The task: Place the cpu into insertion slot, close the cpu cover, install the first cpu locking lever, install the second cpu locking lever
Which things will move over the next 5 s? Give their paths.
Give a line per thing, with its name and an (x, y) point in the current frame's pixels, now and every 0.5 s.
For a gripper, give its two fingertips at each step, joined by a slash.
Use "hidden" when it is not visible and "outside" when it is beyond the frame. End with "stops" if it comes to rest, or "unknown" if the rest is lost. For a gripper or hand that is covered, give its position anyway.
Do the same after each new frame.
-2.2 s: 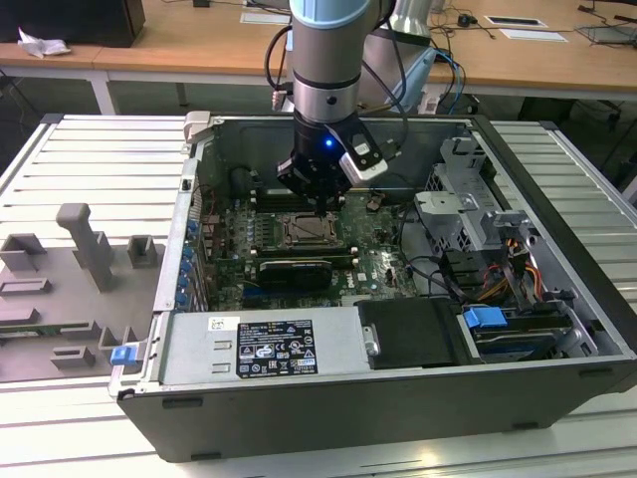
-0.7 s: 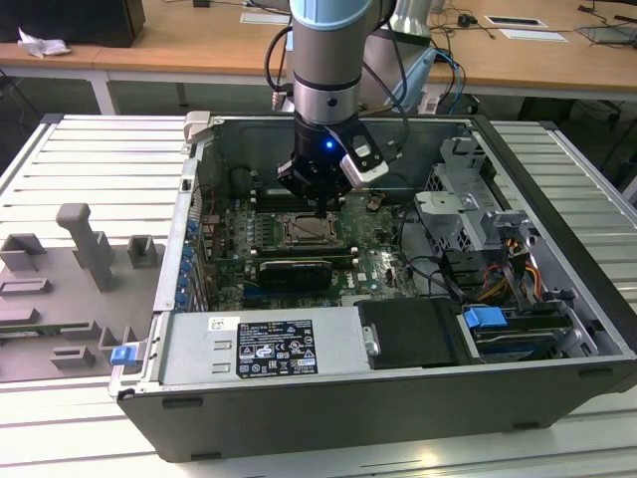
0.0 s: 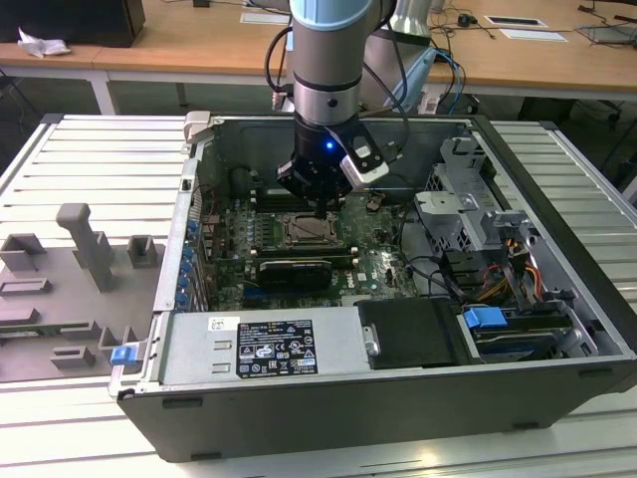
gripper: (321, 219)/(321, 219) (321, 219)/(321, 219) (321, 218)/(321, 218) (323, 225)/(322, 225) (324, 231)/(323, 231) (325, 237)/(324, 237) (315, 239)/(315, 239) (304, 237)/(304, 238) (297, 237)/(297, 237) (297, 240)/(296, 240) (293, 243)/(292, 244)

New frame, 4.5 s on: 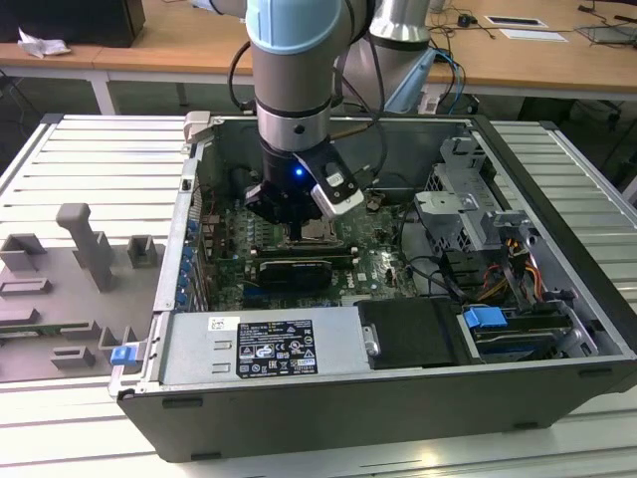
gripper: (297, 240)/(296, 240) (293, 243)/(292, 244) (291, 249)/(291, 249) (290, 250)/(290, 250) (288, 251)/(288, 251) (286, 250)/(286, 250) stops

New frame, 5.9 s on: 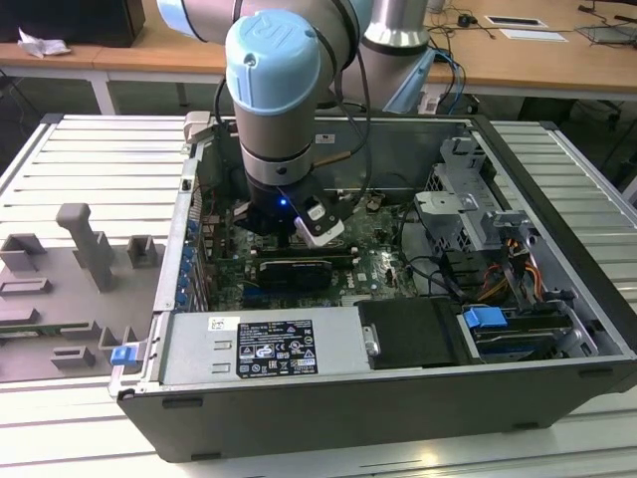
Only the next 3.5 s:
gripper: (285, 246)/(285, 246) (285, 246)/(284, 246) (285, 244)/(284, 244) (285, 241)/(284, 241) (283, 230)/(282, 230) (281, 215)/(281, 216) stops

